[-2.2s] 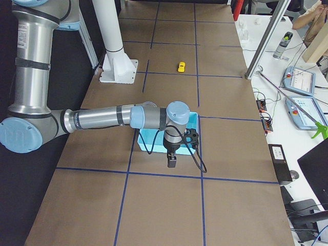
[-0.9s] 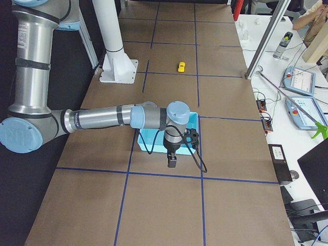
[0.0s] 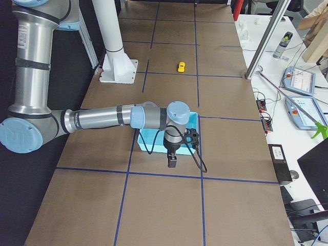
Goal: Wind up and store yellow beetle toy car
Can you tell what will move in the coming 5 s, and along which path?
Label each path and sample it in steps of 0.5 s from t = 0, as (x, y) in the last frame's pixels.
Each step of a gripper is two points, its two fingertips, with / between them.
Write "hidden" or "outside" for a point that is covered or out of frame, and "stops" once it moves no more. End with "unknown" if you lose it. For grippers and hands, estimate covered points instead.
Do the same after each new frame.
robot's left gripper: (197, 1)/(195, 6) (198, 18)/(191, 22) (192, 37)/(182, 38) (186, 47)/(175, 47) (188, 55)/(177, 54) (187, 61)/(176, 60) (186, 63)/(176, 62) (188, 64)/(178, 63) (187, 66)/(177, 65) (186, 66)/(177, 66) (185, 67)/(179, 66)

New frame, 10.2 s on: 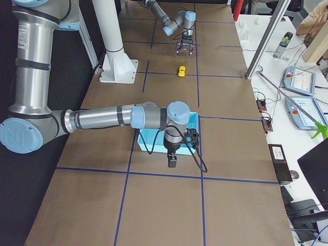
yellow beetle toy car: (182, 71) hidden hidden hidden (178, 110) stops
robot's left gripper: (188, 57)/(178, 56) (190, 53)/(180, 52) (194, 42)/(184, 41) (196, 28)/(187, 29) (199, 14)/(192, 16) (199, 2)/(195, 6) outside outside outside outside outside/(186, 1)
robot's right gripper: (168, 149)/(170, 166) (168, 149)/(170, 166) (168, 149)/(170, 166) (173, 145)/(176, 161) (182, 132)/(187, 148) (188, 116)/(196, 129) (187, 102)/(196, 112) (181, 91)/(193, 97) (177, 93)/(189, 96) (174, 101)/(186, 103) (174, 105)/(187, 107)

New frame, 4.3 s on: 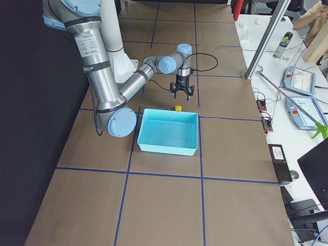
yellow beetle toy car: (178, 110) (178, 110) (178, 110) (178, 110) (179, 110) (179, 109) (181, 107) (184, 103) (184, 103) (180, 111) (177, 121)
robot's right gripper: (175, 99)/(187, 101) (174, 104)/(187, 106) (172, 106)/(185, 107) (171, 108)/(184, 109) (172, 112)/(181, 112) (174, 111)/(181, 111) (177, 109)/(184, 110) (181, 102)/(187, 103) (181, 101)/(188, 102) (176, 111)/(183, 112) (172, 120)/(180, 121)

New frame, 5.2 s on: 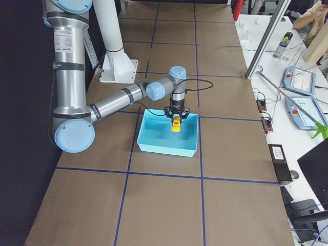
robot's right gripper: (173, 123)/(180, 123) (174, 128)/(182, 128) (174, 128)/(182, 129) (174, 125)/(183, 126) (171, 121)/(185, 123) (175, 122)/(190, 125) (183, 133)/(197, 142) (177, 157)/(183, 175) (178, 167)/(177, 187) (179, 170)/(175, 189) (180, 170)/(175, 189)

